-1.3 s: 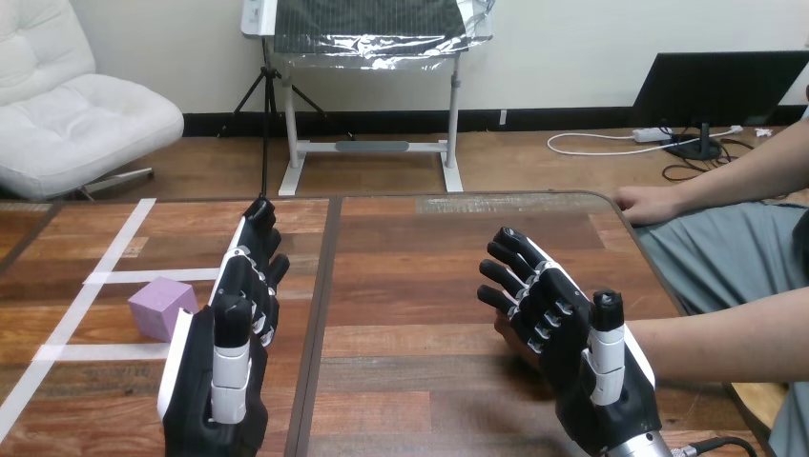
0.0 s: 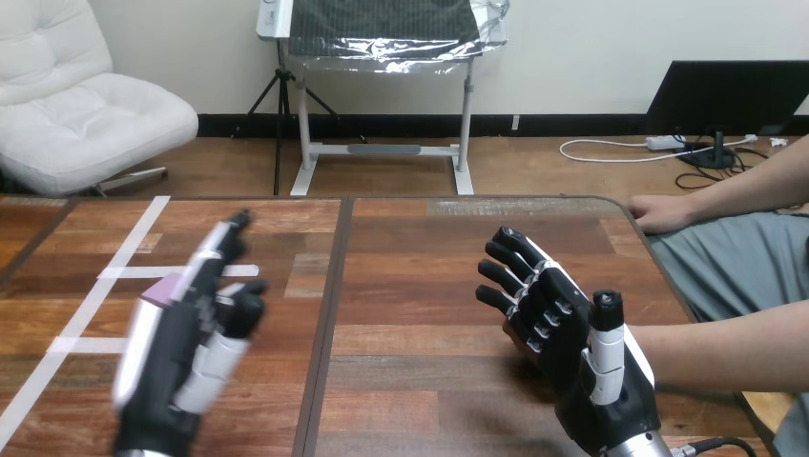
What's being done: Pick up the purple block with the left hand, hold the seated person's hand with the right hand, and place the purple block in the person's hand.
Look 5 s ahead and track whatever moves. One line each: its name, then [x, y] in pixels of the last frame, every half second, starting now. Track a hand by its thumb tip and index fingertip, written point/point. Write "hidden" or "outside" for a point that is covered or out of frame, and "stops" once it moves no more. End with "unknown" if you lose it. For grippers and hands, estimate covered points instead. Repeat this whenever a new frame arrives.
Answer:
left robot hand: [259, 285]/[245, 213] [243, 241]/[215, 166] [227, 196]/[185, 118] [211, 151]/[154, 71] [213, 174]/[142, 96] [217, 194]/[134, 119] [221, 214]/[133, 143] [226, 233]/[131, 166] [229, 253]/[131, 190] [229, 276]/[134, 212] [229, 298]/[138, 235]

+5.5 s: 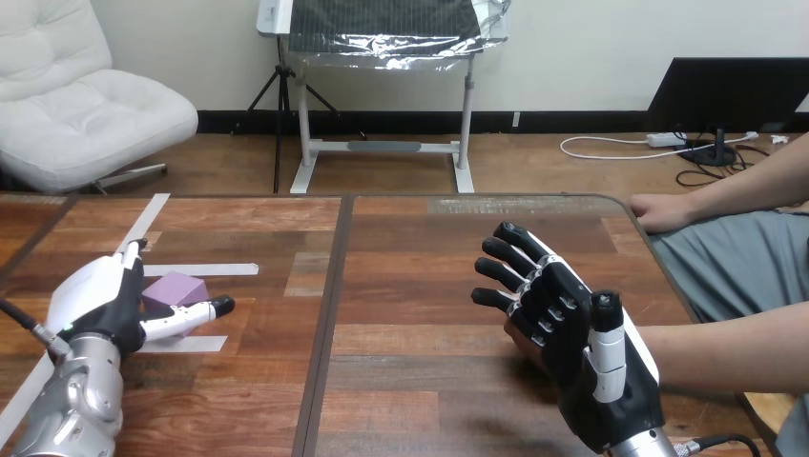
purple block: [176, 306] [176, 306] [177, 305] [177, 304] [178, 303] [180, 303] [182, 303] [184, 304] [185, 305] [188, 306] [195, 304]
left robot hand: [231, 303]/[143, 241] [235, 311]/[148, 250] [233, 316]/[151, 258] [232, 321]/[154, 265] [230, 326]/[157, 273] [224, 325]/[161, 275] [218, 324]/[165, 278] [216, 324]/[167, 280] [211, 328]/[165, 284] [207, 332]/[165, 288] [211, 331]/[169, 289]
right robot hand: [607, 295]/[498, 228] [605, 295]/[497, 227] [607, 294]/[498, 225] [609, 293]/[499, 222] [611, 292]/[501, 220] [613, 294]/[503, 222] [615, 296]/[505, 224] [618, 297]/[508, 225] [621, 296]/[509, 222] stops

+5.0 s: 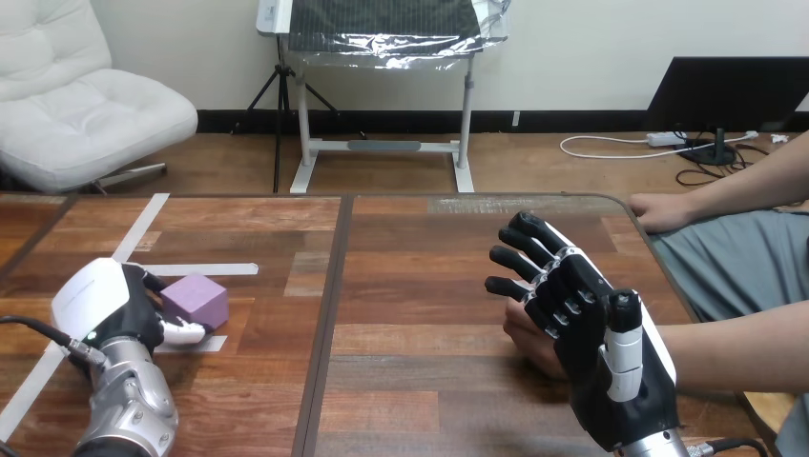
purple block: [195, 304] [200, 301] [202, 299] [200, 299] [201, 299] [205, 289] [217, 272] [235, 267] [252, 267] [260, 245] [265, 218]
left robot hand: [211, 331]/[169, 289] [220, 328]/[173, 295] [222, 324]/[173, 296] [220, 325]/[172, 296] [221, 324]/[172, 296] [222, 308]/[179, 278] [234, 292]/[192, 260] [253, 288]/[209, 255] [269, 291]/[224, 256] [277, 272]/[229, 235] [282, 248]/[231, 209]
right robot hand: [624, 294]/[513, 220] [624, 294]/[513, 220] [623, 295]/[513, 220] [621, 295]/[511, 221] [620, 295]/[512, 222] [606, 300]/[509, 227] [595, 303]/[513, 229] [599, 293]/[528, 224] [609, 282]/[542, 215] [601, 270]/[543, 198] [588, 266]/[548, 182]

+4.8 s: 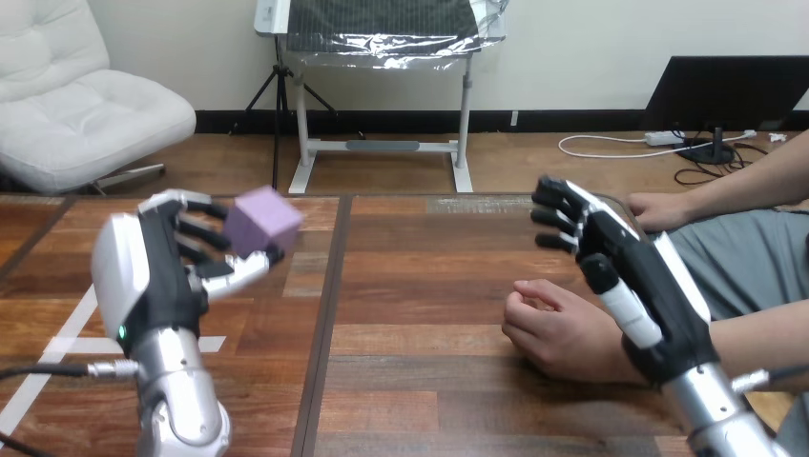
purple block: [263, 223] [268, 210] [272, 196] [278, 185] [275, 174] [270, 171] [268, 172] [267, 173] [262, 173] stops
left robot hand: [279, 252]/[230, 215] [286, 241]/[232, 201] [293, 230]/[235, 187] [299, 221]/[238, 177] [297, 210]/[233, 165] [294, 208]/[228, 163] [293, 208]/[226, 165] [292, 209]/[225, 166] [287, 210]/[220, 167] stops
right robot hand: [592, 260]/[540, 183] [582, 276]/[560, 181] [573, 291]/[580, 178] [588, 304]/[602, 187] [604, 322]/[615, 203] [613, 344]/[614, 226] [623, 370]/[610, 254] [633, 388]/[607, 271] [641, 400]/[603, 280] [652, 411]/[603, 290] [656, 416]/[606, 299]

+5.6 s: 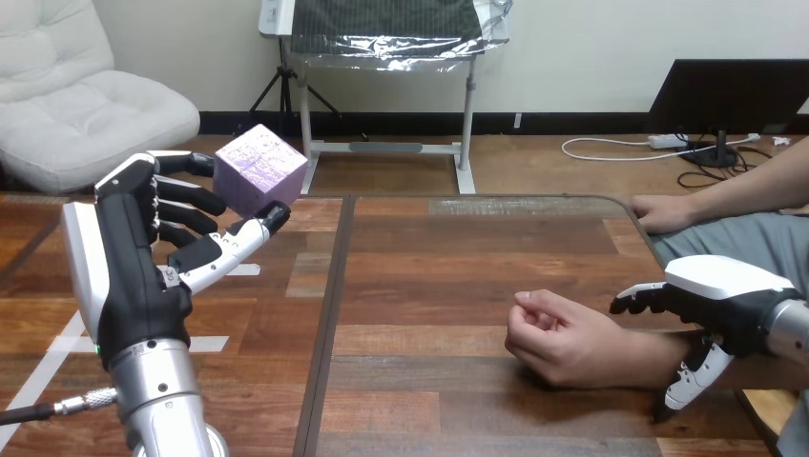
purple block: [260, 173] [258, 172] [255, 170] [250, 170] [250, 170] [250, 170] [253, 170] [259, 167] [278, 163] [307, 168] [339, 175]
left robot hand: [286, 210]/[219, 167] [283, 208]/[216, 165] [281, 207]/[212, 164] [277, 207]/[209, 164] [276, 207]/[208, 164] [275, 207]/[207, 164] [278, 207]/[210, 164] [284, 204]/[217, 161] [301, 200]/[236, 158] [327, 204]/[268, 164] [356, 209]/[302, 171]
right robot hand: [655, 418]/[612, 308] [654, 417]/[617, 317] [648, 415]/[618, 323] [650, 417]/[622, 326] [649, 415]/[625, 324] [648, 414]/[628, 323] [648, 414]/[626, 321] [642, 409]/[624, 316] [635, 392]/[618, 300] [615, 378]/[601, 287] [593, 366]/[582, 276]
human hand on the left: [517, 297]/[531, 317] [517, 298]/[531, 318] [514, 298]/[528, 318] [511, 299]/[526, 319] [507, 300]/[523, 320] [504, 300]/[520, 320] [506, 297]/[515, 316] [519, 290]/[479, 313] [532, 269]/[451, 302] [521, 260]/[429, 299] [505, 255]/[407, 298]

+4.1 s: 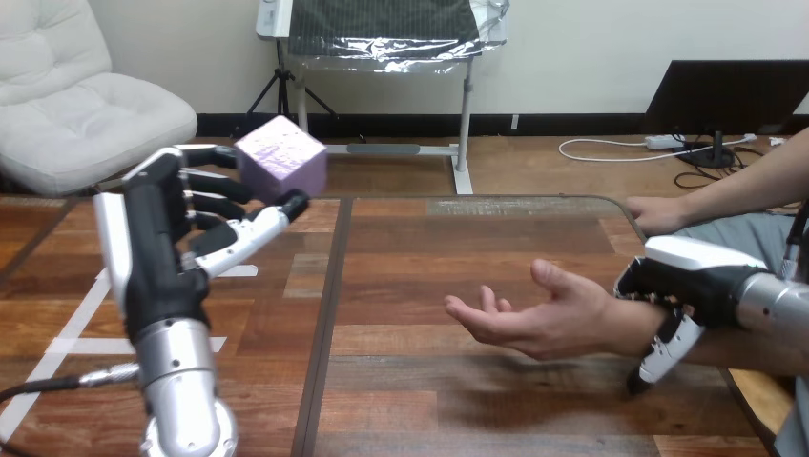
purple block: [282, 162] [313, 169] [345, 177] [378, 186] [412, 195] [432, 196] [442, 197] [450, 201] [458, 206] [460, 211] [463, 215]
left robot hand: [305, 199]/[240, 158] [333, 205]/[274, 165] [362, 210]/[309, 172] [391, 216]/[343, 180] [425, 224]/[377, 188] [444, 226]/[399, 188] [454, 228]/[410, 188] [462, 234]/[418, 193] [470, 240]/[427, 198] [473, 246]/[430, 204] [475, 251]/[433, 209]
right robot hand: [633, 388]/[617, 297] [611, 376]/[597, 285] [588, 364]/[578, 273] [565, 353]/[557, 263] [545, 349]/[540, 260] [539, 347]/[534, 257] [538, 347]/[534, 256] [537, 348]/[535, 256] [536, 348]/[536, 256] [538, 351]/[538, 259] [539, 352]/[540, 262]
human hand on the left: [535, 264]/[446, 299] [518, 259]/[425, 299] [501, 254]/[403, 298] [483, 250]/[380, 298] [465, 244]/[373, 281] [462, 217]/[381, 267] [464, 198]/[391, 257] [463, 193]/[401, 243] [463, 188]/[412, 230] [463, 196]/[418, 229] [462, 204]/[423, 229]

